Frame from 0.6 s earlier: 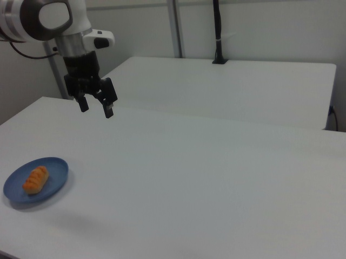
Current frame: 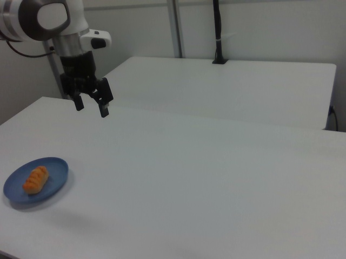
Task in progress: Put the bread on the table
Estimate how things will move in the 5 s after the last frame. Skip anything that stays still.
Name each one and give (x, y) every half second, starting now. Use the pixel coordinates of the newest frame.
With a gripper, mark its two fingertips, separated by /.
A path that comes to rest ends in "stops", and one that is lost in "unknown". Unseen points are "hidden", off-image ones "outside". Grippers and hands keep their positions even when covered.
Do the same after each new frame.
golden bread roll: (36, 180) (36, 180) (36, 180) (36, 180) (36, 180) (36, 180) (37, 179) (46, 172) (68, 156) (89, 140) (115, 130)
black robot gripper: (81, 110)/(104, 116) (43, 118)/(63, 124) (5, 127)/(21, 132) (8, 143)/(24, 147) (17, 160)/(35, 163) (25, 178)/(46, 179) (30, 178)/(43, 179) (42, 171)/(51, 173) (63, 155)/(73, 157) (85, 138)/(95, 141) (111, 129)/(121, 132)

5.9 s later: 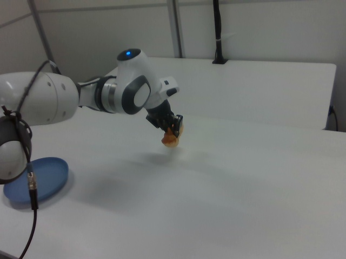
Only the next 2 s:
golden bread roll: (172, 134) (173, 140) stops
black robot gripper: (168, 134)/(176, 137) (165, 140)/(179, 144) (163, 135)/(181, 139) (149, 124)/(170, 128) (123, 115)/(146, 119)

